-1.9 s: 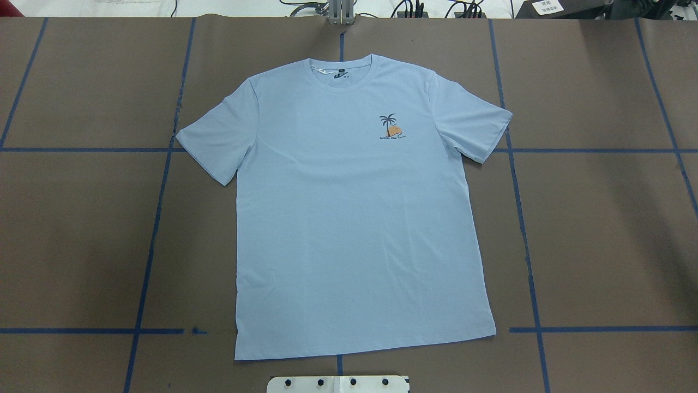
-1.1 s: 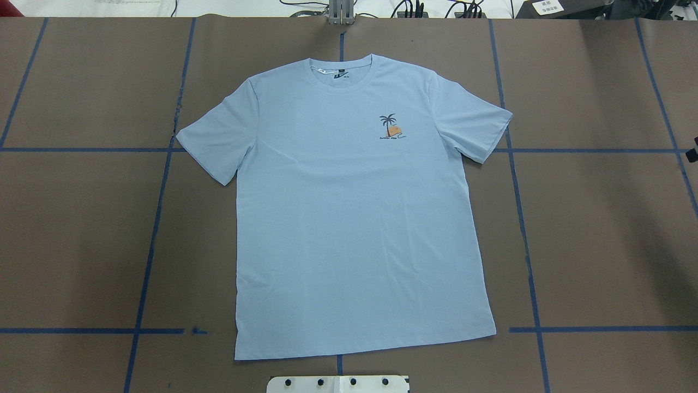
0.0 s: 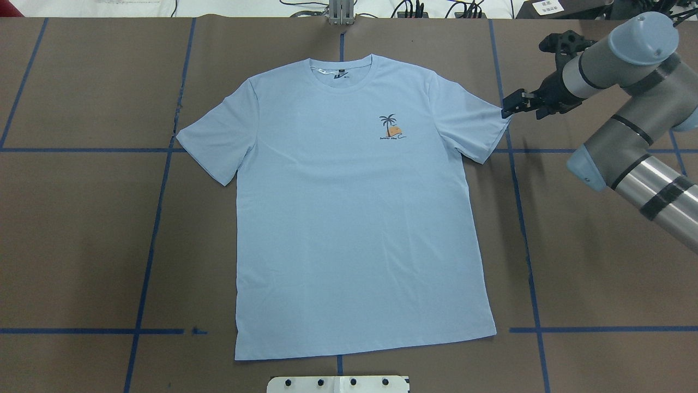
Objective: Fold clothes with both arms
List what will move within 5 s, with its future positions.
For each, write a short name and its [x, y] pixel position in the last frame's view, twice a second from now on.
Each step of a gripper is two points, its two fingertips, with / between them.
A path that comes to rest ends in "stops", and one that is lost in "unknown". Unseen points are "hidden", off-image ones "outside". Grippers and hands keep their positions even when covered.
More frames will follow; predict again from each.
robot's left gripper: outside outside outside outside outside outside outside [26, 102]/[63, 104] [138, 117]/[175, 115] [160, 123]/[192, 121] [169, 129]/[196, 128]
robot's right gripper: [504, 115]/[537, 116] [492, 110]/[522, 110] [493, 115]/[517, 115] [508, 119]/[510, 119] [481, 109]/[481, 109] [401, 117]/[401, 117] [380, 116]/[392, 118] [387, 112]/[422, 120] [448, 113]/[482, 122] [497, 126]/[530, 132] [501, 128]/[534, 133]

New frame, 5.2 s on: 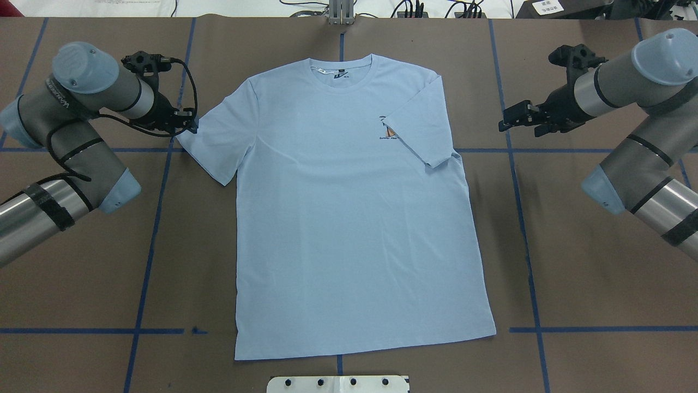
robot's left gripper: [174, 131]/[197, 130] [183, 135]/[194, 135] [189, 136]/[189, 136] [195, 132]/[195, 132] [228, 129]/[228, 129] [275, 138]/[275, 138] [293, 127]/[293, 127] [294, 127]/[307, 123] [262, 146]/[297, 135] [244, 165]/[278, 154] [240, 168]/[274, 157]
robot's right gripper: [501, 128]/[534, 133] [501, 128]/[534, 133] [501, 128]/[534, 133] [501, 129]/[534, 134] [501, 129]/[534, 134] [501, 130]/[534, 135] [500, 130]/[533, 135] [494, 131]/[527, 136] [461, 165]/[495, 177] [459, 249]/[495, 263] [473, 295]/[509, 309]

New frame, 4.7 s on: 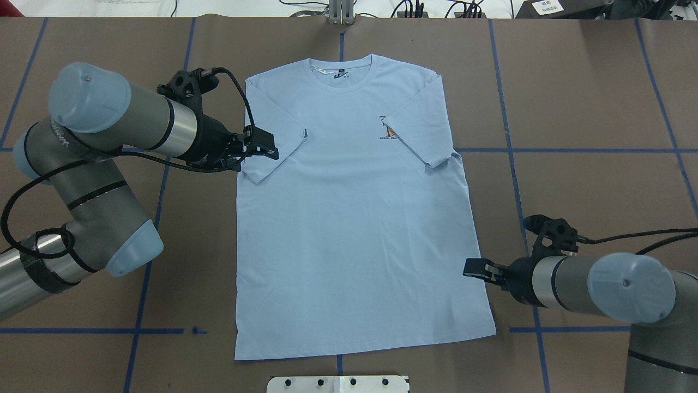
robot's left gripper: [242, 166]/[277, 155] [238, 169]/[272, 158] [238, 172]/[272, 162] [237, 173]/[271, 163] [237, 173]/[270, 163] [239, 176]/[273, 164] [266, 224]/[301, 210] [244, 304]/[282, 292] [238, 343]/[273, 332] [226, 353]/[257, 344] [226, 362]/[253, 352]
robot's right gripper: [466, 271]/[502, 284] [474, 305]/[509, 320] [470, 319]/[501, 334] [474, 326]/[504, 339] [478, 329]/[500, 339] [489, 333]/[489, 333] [493, 330]/[493, 330] [493, 342]/[494, 342] [494, 353]/[494, 354] stops

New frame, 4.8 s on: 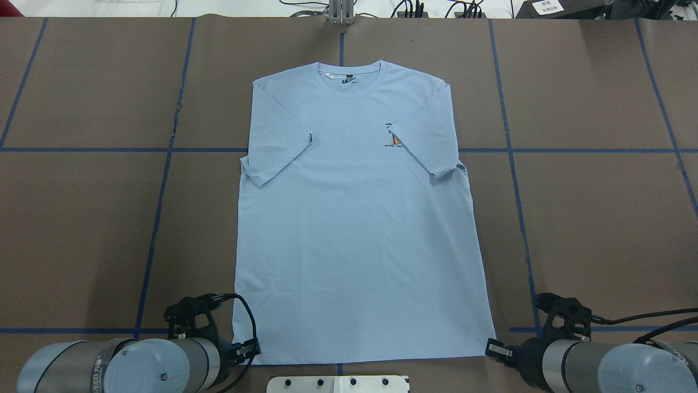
light blue T-shirt: [358, 222] [358, 224] [359, 227] [358, 205] [356, 170] [355, 152] [353, 143] stops
robot's left gripper: [224, 359]/[255, 349] [237, 362]/[245, 359] [245, 366]/[245, 366] [246, 294]/[246, 294] [243, 181]/[243, 181] [244, 125]/[245, 124] [246, 96]/[246, 96] [245, 96]/[245, 96] [242, 95]/[247, 94] [239, 88]/[253, 84] [235, 94]/[249, 90]
robot's right gripper: [493, 354]/[494, 354] [493, 354]/[494, 354] [494, 354]/[495, 354] [502, 301]/[502, 301] [478, 191]/[479, 191] [465, 112]/[466, 113] [456, 94]/[457, 94] [457, 94]/[458, 94] [449, 91]/[453, 92] [452, 108]/[465, 115] [457, 161]/[475, 175]

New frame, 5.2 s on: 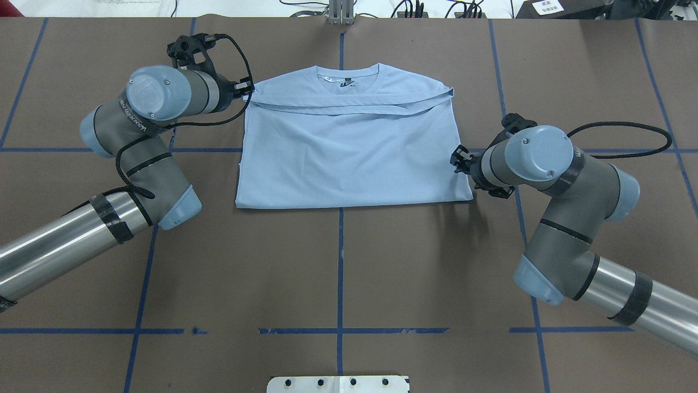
light blue T-shirt: [351, 141] [351, 141] [351, 141] [351, 141] [380, 171] [414, 234] [433, 277] [433, 277] [432, 276] [431, 275] [419, 261]
robot's left gripper: [234, 95]/[248, 90] [235, 94]/[249, 90] [235, 94]/[249, 90] [235, 94]/[249, 90] [239, 90]/[253, 86] [246, 108]/[263, 103] [254, 138]/[276, 128] [274, 219]/[298, 208] [283, 250]/[305, 241] [286, 250]/[297, 245] [278, 217]/[278, 217]
robot's right gripper: [458, 170]/[476, 184] [459, 180]/[478, 194] [464, 190]/[475, 198] [469, 197]/[469, 197] [487, 222]/[487, 222] [507, 370]/[507, 370] outside [481, 306]/[521, 332] [484, 239]/[522, 267] [481, 233]/[518, 260] [481, 233]/[518, 260]

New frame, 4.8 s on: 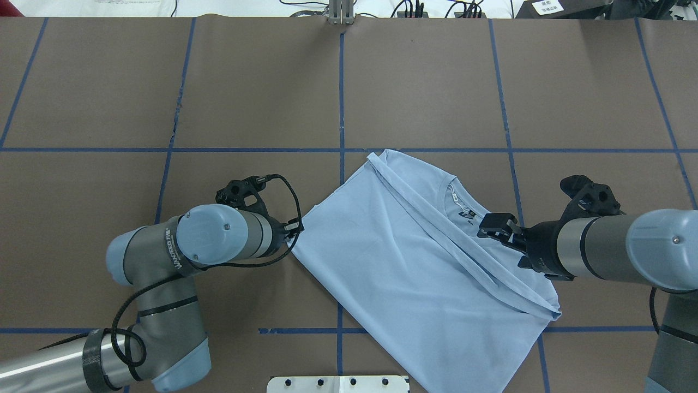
light blue T-shirt: [431, 274] [396, 235] [362, 197] [357, 190] [357, 190] [357, 190] [357, 190] [357, 190] [361, 191] [365, 193] [369, 194]
robot's left gripper: [286, 236]/[286, 236] [274, 159]/[275, 159] [291, 87]/[292, 87] [298, 77]/[300, 76] [286, 95]/[305, 85] [263, 108]/[282, 98] [262, 108]/[282, 98] [264, 109]/[284, 98] stops
robot's right gripper: [481, 233]/[518, 260] [477, 232]/[514, 259] [467, 229]/[504, 256] [441, 221]/[477, 248] [400, 219]/[435, 244] [382, 235]/[424, 243] [380, 255]/[420, 248] [386, 268]/[425, 256] [402, 268]/[440, 254] [459, 264]/[496, 246] [484, 247]/[520, 227]

